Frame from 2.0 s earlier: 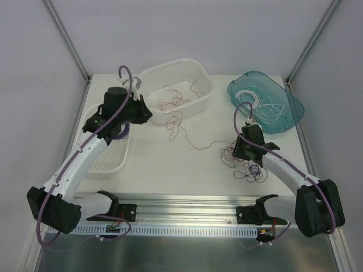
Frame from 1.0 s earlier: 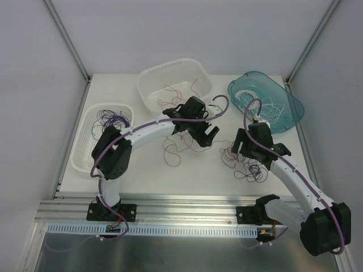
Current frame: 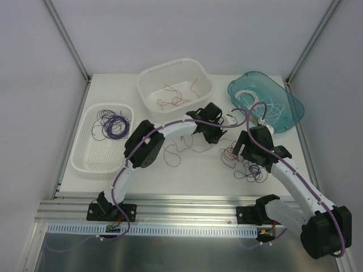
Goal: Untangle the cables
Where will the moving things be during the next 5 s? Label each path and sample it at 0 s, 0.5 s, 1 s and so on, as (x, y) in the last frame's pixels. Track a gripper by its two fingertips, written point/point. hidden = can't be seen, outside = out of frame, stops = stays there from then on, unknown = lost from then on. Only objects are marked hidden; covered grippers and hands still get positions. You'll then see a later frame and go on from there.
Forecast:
long red cable: (192, 149) (190, 148) (178, 135) (154, 134) (161, 137) (166, 149) (170, 160) (177, 148) (184, 137) (187, 117) (175, 68)
robot's left gripper: (217, 143)/(218, 143) (212, 145)/(212, 146) (189, 118)/(189, 119) (160, 91)/(160, 91) (167, 124)/(167, 124) (160, 151)/(172, 153) (165, 156)/(181, 161) (171, 154)/(181, 157) (178, 154)/(178, 154) (195, 84)/(195, 84) (183, 18)/(184, 19)
robot's right gripper: (235, 151)/(252, 158) (229, 151)/(243, 158) (236, 153)/(242, 158) (242, 159)/(249, 163) (239, 148)/(255, 155) (234, 144)/(251, 149) (232, 147)/(249, 151) (232, 147)/(249, 151) (233, 148)/(251, 152) (236, 146)/(254, 150) (235, 144)/(252, 148)

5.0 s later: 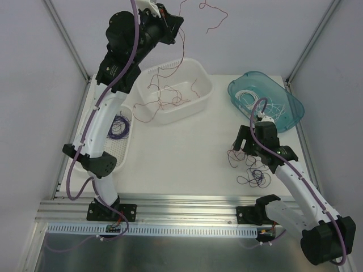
long red cable: (174, 65) (179, 55) (178, 79) (176, 94) (179, 95) stops
short red cable: (238, 155) (238, 155) (238, 155) (238, 155) (237, 155) (235, 155) (229, 155) (212, 157) (206, 157) (205, 154) (201, 143)
short purple cable: (240, 157) (240, 157) (240, 157) (240, 157) (239, 157) (238, 157) (230, 155) (210, 155) (204, 156) (204, 155) (209, 154)
long purple cable: (256, 173) (256, 173) (256, 173) (256, 173) (256, 173) (256, 173) (256, 173) (250, 171) (247, 170) stops
robot's left gripper: (182, 17)/(183, 18) (168, 1)/(169, 1) (175, 52)/(176, 52) (162, 89)/(165, 89) (147, 75)/(167, 78) (171, 117)/(187, 125) (176, 128)/(191, 137) (185, 144)/(199, 149) (192, 148)/(201, 149) (198, 153)/(198, 153) (192, 132)/(193, 132)
robot's right gripper: (234, 144)/(252, 148) (231, 144)/(248, 148) (231, 144)/(248, 147) (232, 142)/(249, 145) (236, 145)/(251, 148) (236, 149)/(248, 152) (232, 152)/(232, 152) (213, 151)/(213, 151) (207, 152)/(207, 152) (206, 151)/(207, 152) (212, 156)/(215, 157)

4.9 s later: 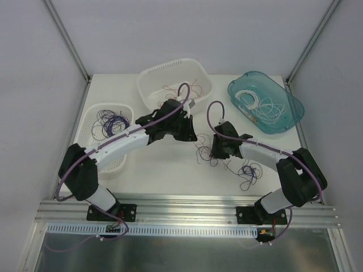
short red cable: (206, 148) (181, 122) (142, 81) (157, 68) (166, 83) (166, 97) stops
short purple cable: (208, 155) (214, 150) (219, 156) (220, 156) (220, 156) (220, 156) (220, 156) (215, 158) (198, 150) (187, 148) (188, 143)
robot's left gripper: (196, 139)/(196, 139) (164, 107)/(164, 108) (129, 72)/(130, 73) (145, 47)/(146, 47) (152, 55)/(168, 56) (159, 92)/(178, 95) (163, 142)/(181, 145) (163, 141)/(180, 143) (171, 134)/(188, 131) (181, 134)/(193, 130) (190, 133)/(190, 133)
robot's right gripper: (210, 155)/(213, 156) (220, 156)/(223, 157) (229, 158)/(233, 159) (226, 146)/(238, 149) (227, 142)/(242, 144) (228, 147)/(243, 148) (214, 157)/(226, 156) (214, 157)/(214, 157) (197, 145)/(197, 145) (187, 143)/(187, 143) (185, 142)/(185, 142)

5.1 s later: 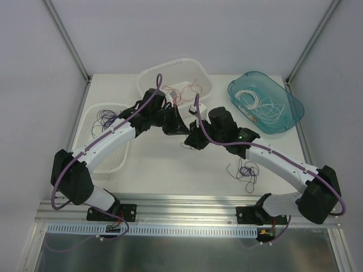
short purple cable: (188, 142) (185, 124) (137, 95) (107, 119) (107, 148) (108, 151) stops
long purple cable: (248, 175) (248, 175) (248, 175) (248, 175) (248, 175) (241, 170) (220, 157) (200, 146) (195, 145) (192, 142) (188, 134)
long purple cable: (243, 171) (243, 171) (243, 171) (243, 171) (243, 171) (238, 167) (221, 154) (202, 143) (198, 142) (197, 140) (201, 136)
robot's left gripper: (190, 132)/(190, 132) (183, 116)/(183, 116) (133, 85)/(133, 85) (99, 109)/(100, 108) (95, 128)/(114, 119) (121, 125)/(139, 121) (156, 129)/(173, 131) (178, 132)/(192, 137) (184, 134)/(193, 137) (190, 139)/(193, 140) (174, 123)/(175, 123)
robot's right gripper: (185, 142)/(185, 142) (186, 145)/(195, 137) (202, 139)/(220, 129) (220, 146)/(240, 143) (247, 157)/(266, 166) (250, 173)/(253, 175) (222, 146)/(222, 146) (206, 140)/(206, 140) (202, 138)/(202, 138) (201, 136)/(201, 136) (207, 139)/(207, 139)

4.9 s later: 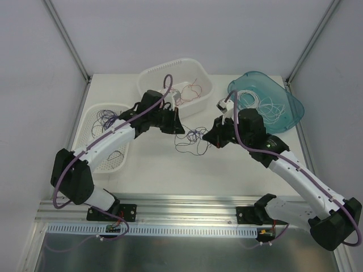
long purple cable: (190, 139) (183, 120) (171, 122) (149, 122) (144, 127) (143, 128) (144, 124) (146, 112) (118, 125) (108, 96) (104, 100)
long purple cable: (196, 138) (215, 130) (229, 151) (162, 144) (149, 144) (148, 144) (170, 145) (219, 131) (259, 115) (244, 134) (236, 136)
robot's left gripper: (184, 131)/(185, 131) (150, 108)/(151, 108) (126, 93)/(127, 93) (131, 90)/(132, 90) (132, 104)/(133, 104) (131, 106)/(131, 106) (123, 103)/(124, 103) (103, 95)/(104, 95) (95, 98)/(95, 98) (91, 62)/(91, 62) (76, 56)/(76, 55)
robot's right gripper: (203, 137)/(203, 137) (228, 137)/(228, 137) (240, 151)/(243, 151) (224, 147)/(236, 148) (176, 145)/(185, 143) (156, 145)/(163, 143) (172, 148)/(172, 148) (234, 129)/(234, 129) (273, 109)/(273, 109) (250, 122)/(250, 122) (241, 127)/(241, 127)

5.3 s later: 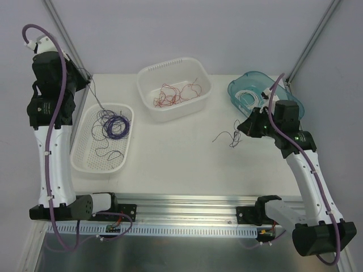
long purple cable: (102, 106) (105, 122) (108, 137) stops
long purple cable: (232, 135) (215, 135) (200, 135) (195, 133) (194, 134) (199, 130) (200, 128) (193, 123) (164, 106) (135, 88) (130, 85)
robot's left gripper: (80, 74)/(80, 73) (86, 109)/(102, 103) (147, 114)/(162, 113) (181, 124)/(190, 131) (195, 132)/(197, 136) (189, 138)/(189, 138) (164, 127)/(164, 128) (154, 115)/(155, 115) (153, 87)/(153, 87) (117, 49)/(118, 49) (82, 29)/(83, 28)
robot's right gripper: (239, 127)/(239, 127) (231, 127)/(231, 127) (212, 126)/(212, 126) (202, 124)/(202, 124) (200, 125)/(200, 125) (230, 115)/(230, 115) (248, 119)/(248, 119) (237, 125)/(237, 125) (224, 126)/(234, 126) (222, 126)/(236, 125) (219, 127)/(233, 126)

